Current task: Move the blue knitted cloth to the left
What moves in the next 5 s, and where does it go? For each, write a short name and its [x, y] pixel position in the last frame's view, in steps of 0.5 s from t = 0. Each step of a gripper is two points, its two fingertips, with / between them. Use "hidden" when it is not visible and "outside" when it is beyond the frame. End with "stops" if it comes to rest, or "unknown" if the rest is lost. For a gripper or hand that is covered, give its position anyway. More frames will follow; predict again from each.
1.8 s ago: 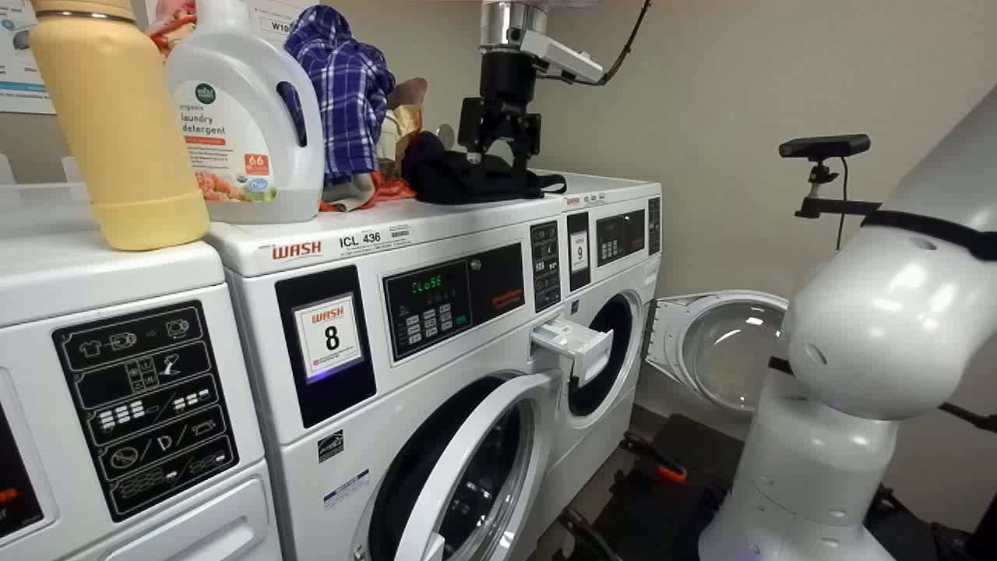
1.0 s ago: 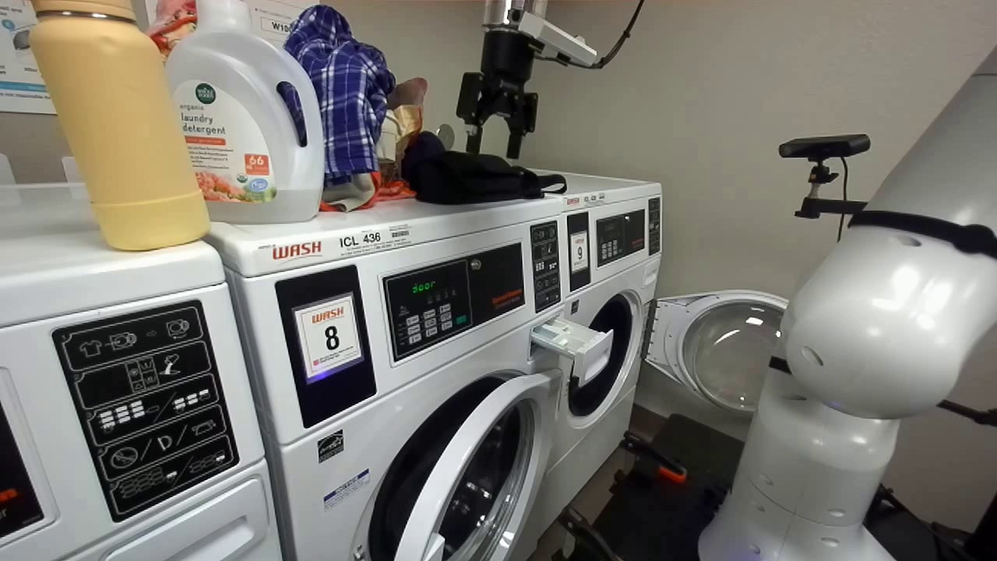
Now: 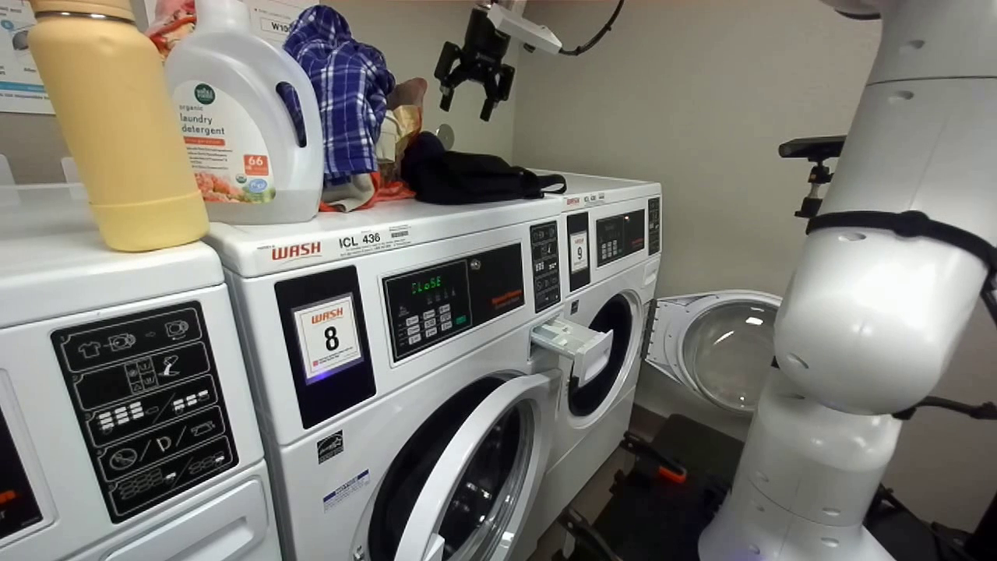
navy and cream knitted cloth: [435, 162] [435, 162] [435, 162] [435, 162] [435, 162] [435, 162] [435, 162] [434, 159] [434, 145] [437, 115] [439, 87]
gripper: [482, 119]/[446, 110] [468, 122]/[433, 112] [463, 139]/[430, 130] [456, 144]/[422, 136] [447, 152]/[413, 144] [445, 167]/[413, 160] [437, 169]/[425, 167] [430, 162]/[427, 161] [432, 125]/[429, 124] [446, 67]/[443, 65] outside

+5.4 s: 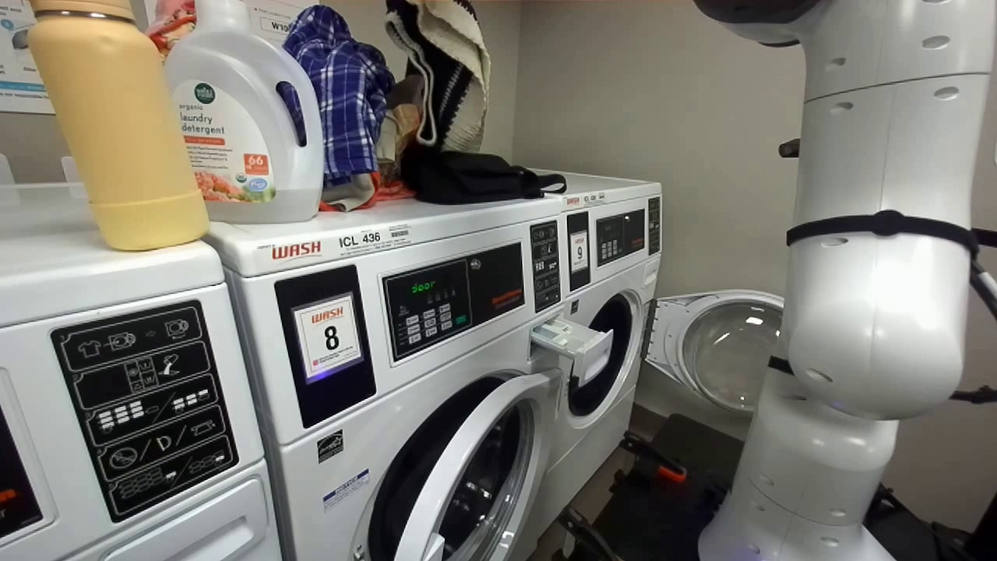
navy and cream knitted cloth: [439, 69] [419, 60] [398, 54] [389, 61] [380, 70] [374, 80] [375, 88] stops
gripper: outside outside outside outside outside outside outside [263, 34]/[258, 31] [263, 54]/[257, 50] [278, 40]/[244, 13] [303, 2]/outside

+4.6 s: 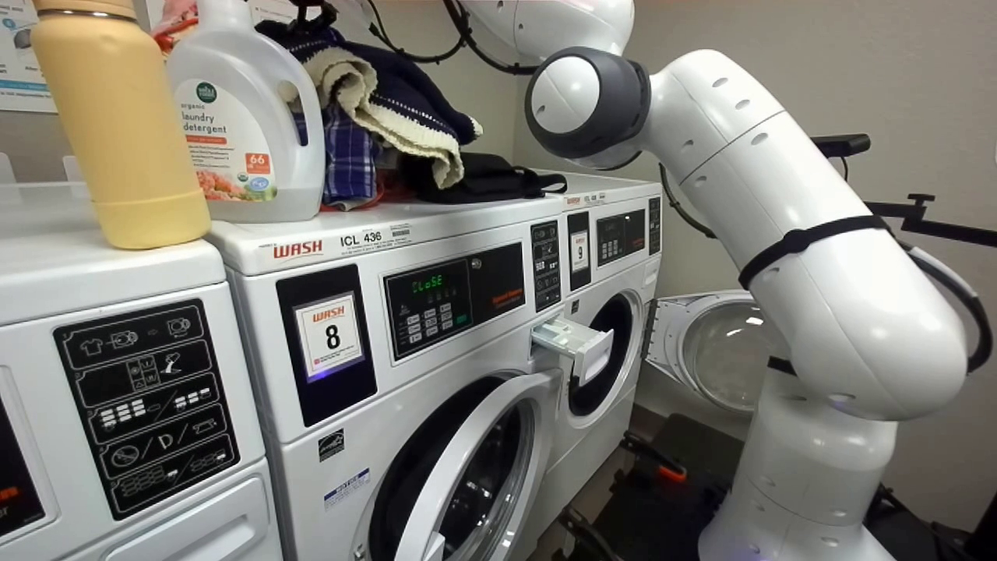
navy and cream knitted cloth: [374, 95] [374, 95] [374, 95] [374, 95] [374, 97] [372, 97] [362, 92] [346, 77] [327, 58] [314, 57] [308, 73]
gripper: [282, 33]/[243, 2] outside [384, 34]/[343, 5] [424, 72]/[386, 50] [434, 100]/[399, 81] [411, 105]/[397, 97] [379, 65]/[374, 62] [330, 18]/[325, 14] outside outside [245, 25]/[240, 20]

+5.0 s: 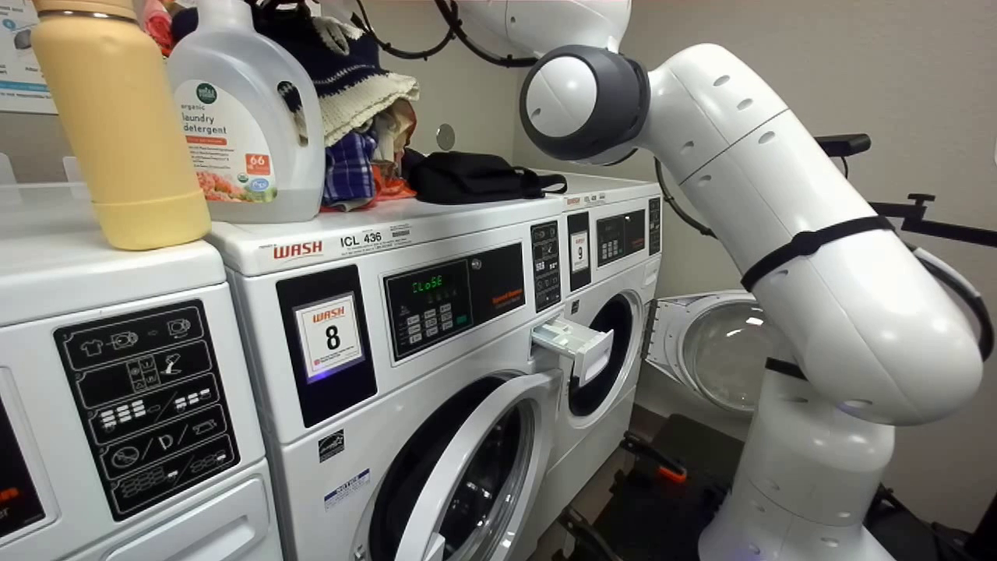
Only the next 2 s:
gripper: [245, 25]/[240, 20] [251, 57]/[231, 42] [270, 46]/[220, 6] outside outside

